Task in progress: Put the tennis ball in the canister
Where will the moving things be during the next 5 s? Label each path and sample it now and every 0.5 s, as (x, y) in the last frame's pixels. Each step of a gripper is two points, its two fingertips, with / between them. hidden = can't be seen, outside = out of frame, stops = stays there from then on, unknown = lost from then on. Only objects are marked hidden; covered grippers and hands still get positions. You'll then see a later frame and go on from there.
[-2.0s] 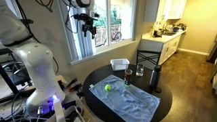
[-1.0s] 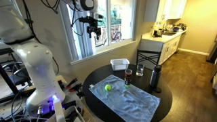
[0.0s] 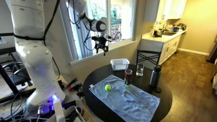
gripper: (104, 55)/(98, 53) (106, 65)/(99, 63) (107, 74)/(100, 72) (108, 78)/(101, 76) (109, 81)/(102, 79) (109, 82)/(102, 80) (109, 82)/(102, 80) (108, 84)/(101, 82) (109, 85)/(102, 83) (110, 90)/(104, 88) (111, 90)/(105, 88)

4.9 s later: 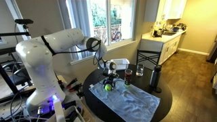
yellow-green tennis ball: (108, 88) (108, 88) (109, 85) (110, 80) (113, 74) (116, 70) (120, 69) (124, 68) (126, 66) (126, 65) (126, 68)
gripper: (111, 91)/(105, 89) (110, 90)/(105, 88) (111, 89)/(106, 88) (113, 81)/(109, 81) (116, 75)/(111, 75) (119, 69)/(115, 71) (123, 68)/(118, 70) (127, 68)/(123, 69) (130, 66)/(126, 67) (130, 66)/(125, 67) (129, 68)/(125, 69)

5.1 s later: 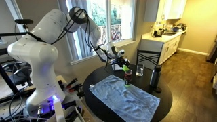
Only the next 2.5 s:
yellow-green tennis ball: (126, 68) (127, 69) (129, 70) (129, 70) (128, 72) (128, 74)
gripper: (129, 68)/(125, 69) (132, 69)/(128, 70) (132, 69)/(129, 69) (133, 68)/(128, 69) (133, 68)/(128, 69) (133, 65)/(127, 66)

